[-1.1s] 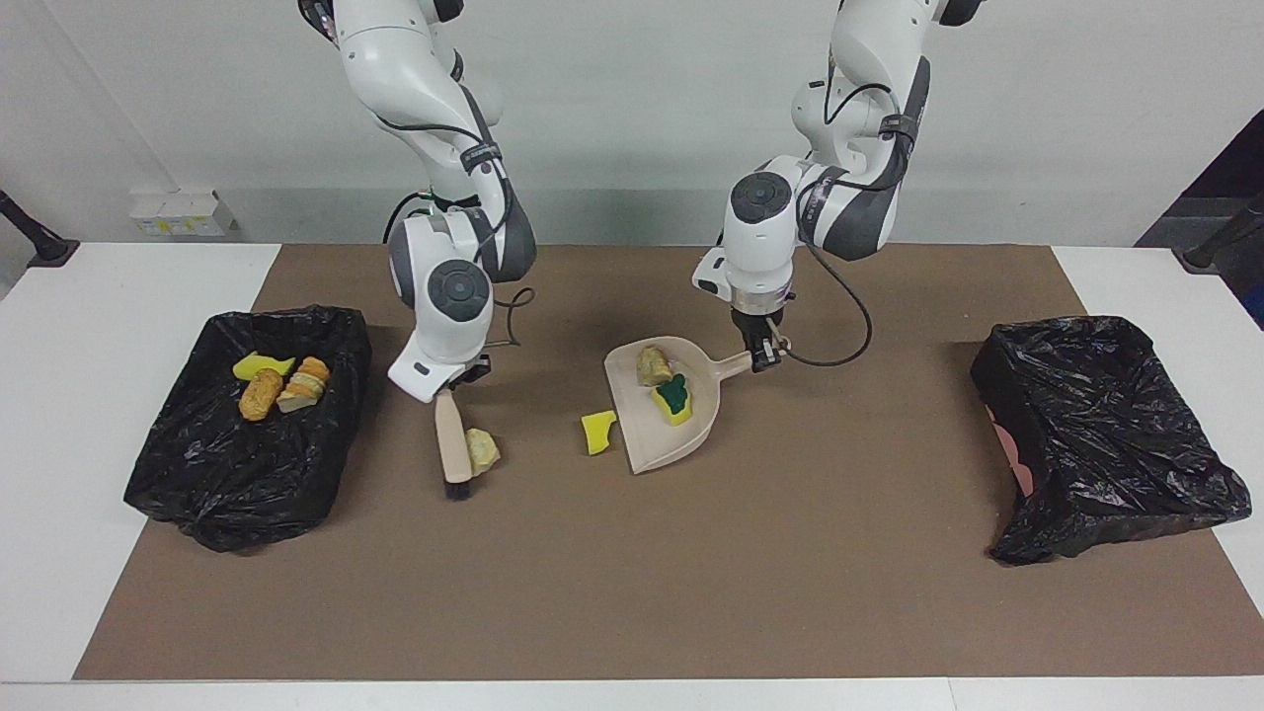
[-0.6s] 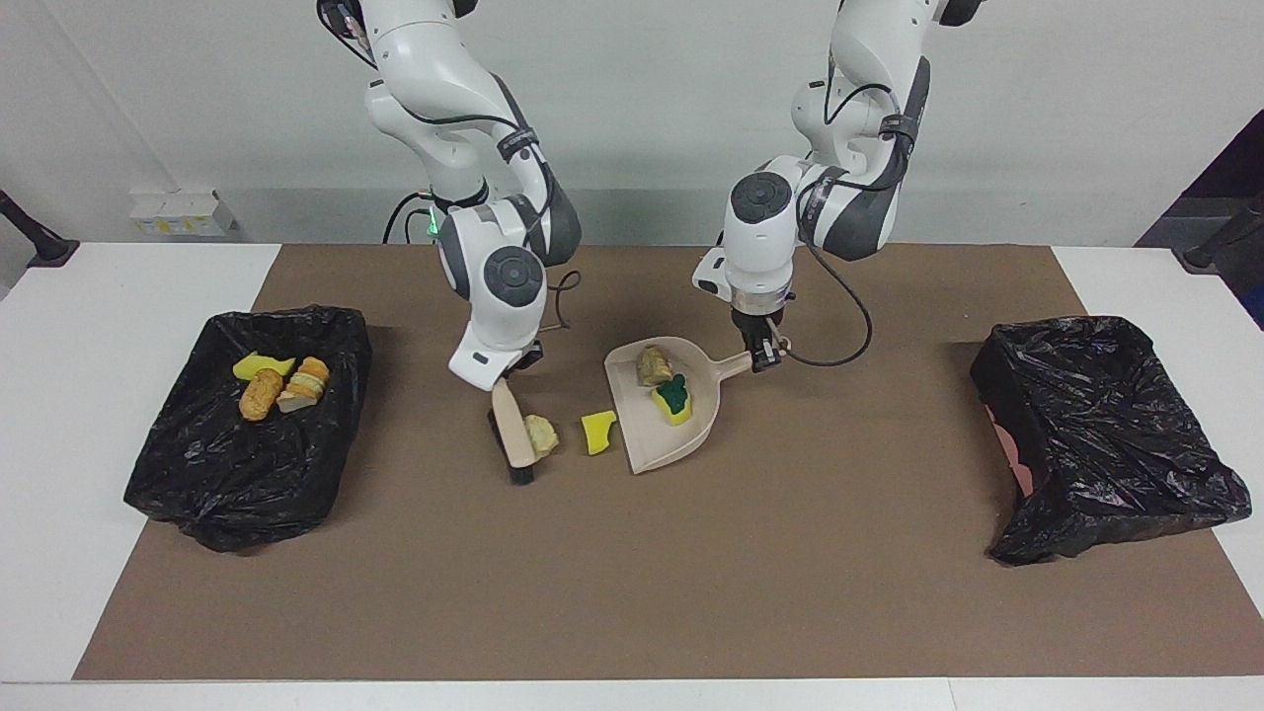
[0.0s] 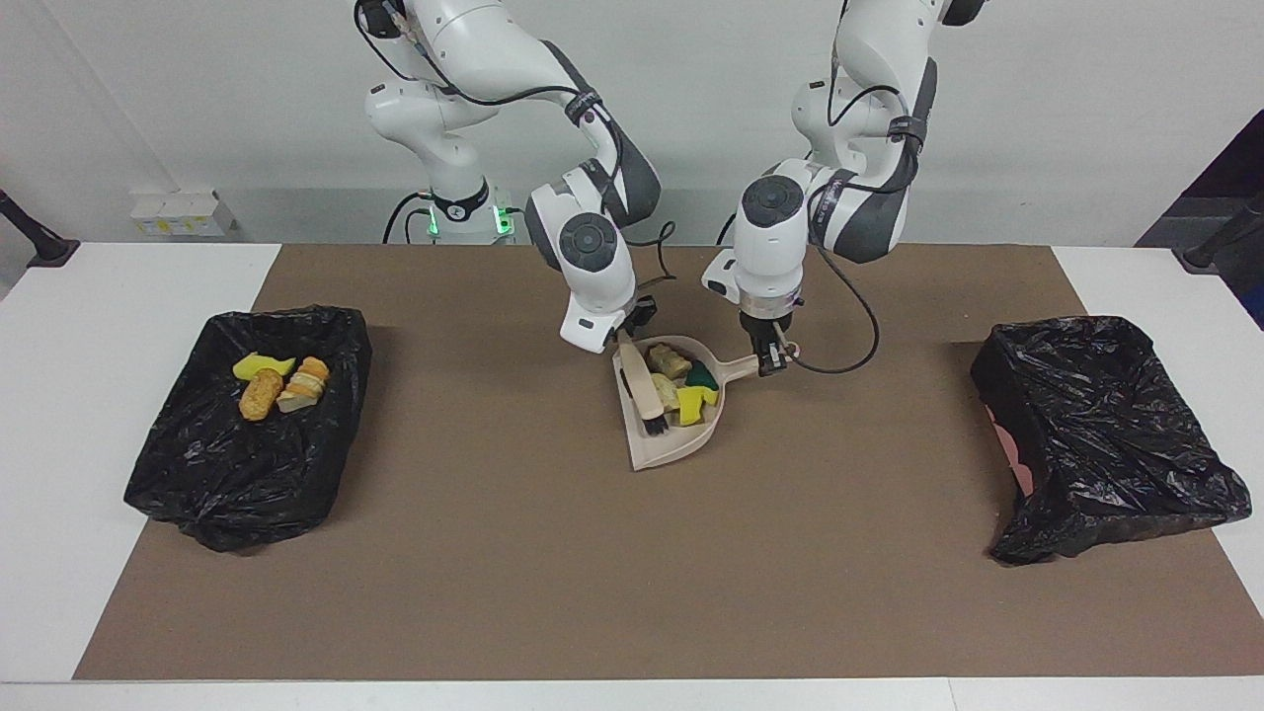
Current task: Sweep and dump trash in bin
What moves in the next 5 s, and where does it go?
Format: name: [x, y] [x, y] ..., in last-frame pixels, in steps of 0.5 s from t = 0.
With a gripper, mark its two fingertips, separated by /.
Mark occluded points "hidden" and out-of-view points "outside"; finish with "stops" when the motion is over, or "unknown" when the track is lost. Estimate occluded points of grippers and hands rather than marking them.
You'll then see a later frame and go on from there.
beige hand brush with black bristles: [640, 381] [590, 385] [590, 360] [643, 320] [671, 310] stops
beige dustpan: [675, 401] [693, 401] [720, 400] [808, 397] [903, 389] [1007, 381] [1114, 398] [1180, 402] [1192, 391] [1195, 375] [1179, 368]
pale yellow bread piece: [664, 393] [653, 403] [680, 400] [770, 397] [868, 387] [974, 379] [1080, 401] [1100, 418] [1078, 423] stops
tan bread piece: [668, 361] [685, 364] [710, 361] [793, 357] [879, 347] [976, 340] [1077, 356] [1134, 358] [1114, 360] [1063, 373] [1039, 379]
yellow sponge piece: [691, 405] [685, 412] [712, 411] [803, 409] [906, 401] [1017, 393] [1129, 409] [1177, 413] [1155, 408] [1121, 403] [1104, 401]
green and yellow sponge piece: [701, 383] [712, 392] [739, 392] [825, 390] [919, 378] [1021, 369] [1132, 380] [1197, 382] [1186, 389] [1150, 408] [1132, 417]
robot's left gripper: [765, 365]/[770, 379] [780, 375]/[783, 390] [818, 381]/[821, 397] [926, 370]/[933, 386] [1043, 348]/[1057, 363] [1162, 340]/[1182, 354] outside outside outside outside outside
robot's right gripper: [611, 341]/[625, 337] [559, 340]/[574, 336] [576, 301]/[591, 299] [644, 278]/[657, 277] [665, 283]/[678, 283] [654, 269]/[698, 267] [594, 255]/[649, 250] [485, 266]/[548, 255] [350, 264]/[422, 262] [277, 268]/[347, 274] [266, 262]/[335, 268]

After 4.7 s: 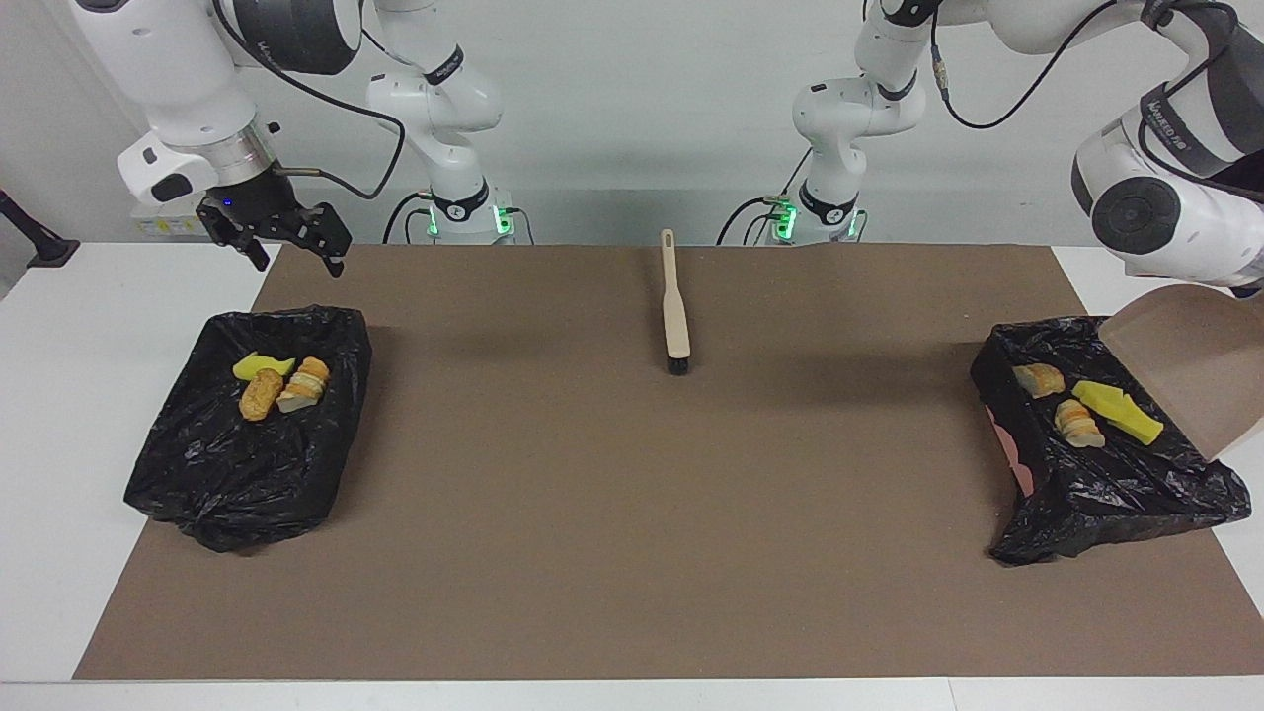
beige dustpan: [1197, 367] [1161, 369] [995, 416] [876, 459] [772, 485] [712, 490] [690, 501] [679, 511] stops
robot's left gripper: outside [1262, 257]/outside [1079, 312]/[1101, 324] [926, 346]/[947, 354] [788, 387]/[808, 390] [704, 387]/[723, 389] [678, 414]/[696, 416] [671, 419]/[707, 421] [744, 381]/[806, 383] [866, 304]/[937, 310] [944, 243]/[1020, 249]

